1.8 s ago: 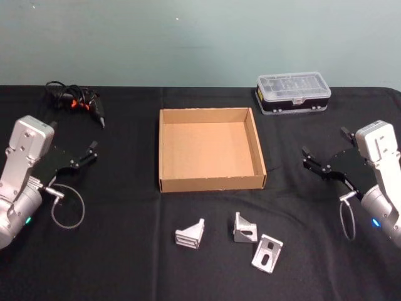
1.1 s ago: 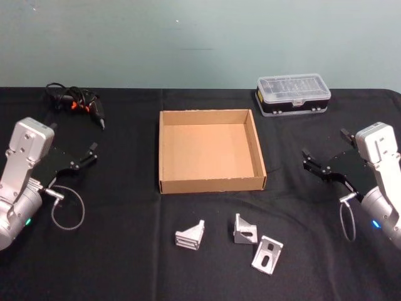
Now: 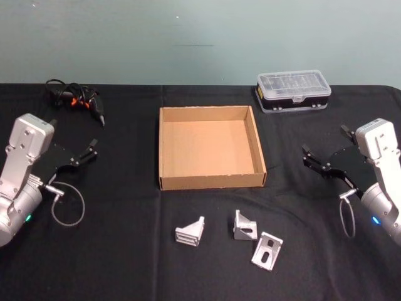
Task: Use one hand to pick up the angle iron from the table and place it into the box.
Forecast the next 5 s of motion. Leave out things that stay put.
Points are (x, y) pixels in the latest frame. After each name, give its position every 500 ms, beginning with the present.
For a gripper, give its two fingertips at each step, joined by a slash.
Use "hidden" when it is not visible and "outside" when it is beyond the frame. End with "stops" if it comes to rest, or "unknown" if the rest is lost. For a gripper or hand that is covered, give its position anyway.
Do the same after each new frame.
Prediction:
silver angle bracket: (268, 253) (268, 253) (268, 253) (268, 253) (268, 253) (268, 253) (268, 253) (268, 253) (268, 253) (268, 248) (268, 215)
robot's right gripper: (306, 149)/(342, 130) (306, 149)/(342, 130) (308, 156)/(345, 137) (282, 172)/(315, 151) (263, 231)/(287, 205) (267, 249)/(288, 220) (264, 253)/(284, 224) (264, 251)/(283, 222) (267, 245)/(279, 228) (274, 238)/(276, 234) (274, 222)/(276, 219)

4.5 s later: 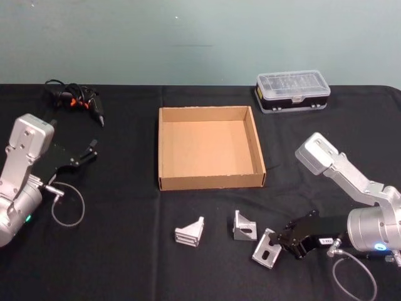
silver angle bracket: (268, 248) (268, 215) (268, 181) (268, 147) (250, 138) (233, 129) (217, 139) stops
robot's right gripper: (274, 238)/(276, 234) (274, 222)/(276, 219) (284, 170)/(287, 168) (277, 137)/(279, 135) (251, 123)/(253, 121) (242, 122)/(244, 120) (236, 126)/(246, 116) (231, 132)/(252, 111) (230, 151)/(255, 125) (226, 191)/(249, 161) (239, 233)/(253, 196)

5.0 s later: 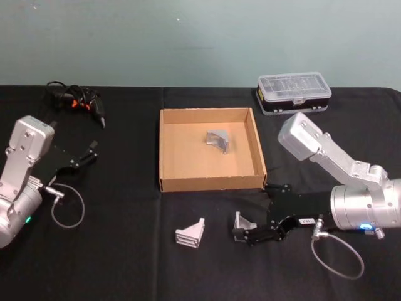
silver angle bracket: (244, 228) (244, 228) (244, 228) (244, 228) (244, 228) (245, 225) (245, 221) (246, 211) (250, 169) (251, 135) (237, 123)
robot's right gripper: (239, 233)/(253, 196) (243, 241)/(254, 203) (236, 240)/(246, 203) (233, 238)/(243, 202) (228, 240)/(238, 203) (228, 237)/(237, 206) (230, 229)/(235, 213) (232, 216)/(238, 200) (237, 171)/(247, 156) (238, 138)/(248, 125) (223, 124)/(233, 112)

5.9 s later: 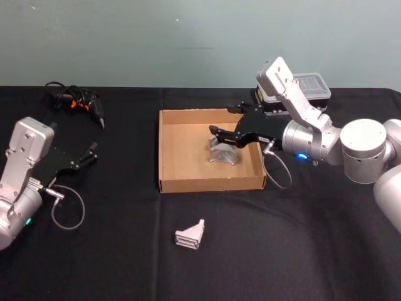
robot's right gripper: (213, 127)/(228, 107) (212, 134)/(233, 106) (199, 155)/(220, 125) (184, 193)/(203, 160) (186, 238)/(205, 202) (198, 245)/(215, 208) (194, 241)/(211, 204) (187, 243)/(202, 207) (186, 246)/(201, 211) (187, 241)/(198, 215) (189, 237)/(197, 218)

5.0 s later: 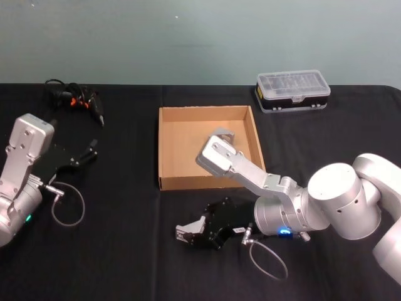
silver angle bracket: (191, 231) (203, 200) (214, 169) (219, 147) (215, 141) (211, 138) (209, 148) (207, 158) (206, 166) stops
robot's right gripper: (189, 237)/(197, 218) (195, 209)/(205, 190) (210, 164)/(222, 147) (217, 149)/(230, 134) (209, 138)/(222, 123) (206, 141)/(222, 122) (203, 146)/(227, 118) (203, 147)/(227, 119) (214, 146)/(243, 118) (229, 141)/(260, 114) (229, 141)/(260, 114)

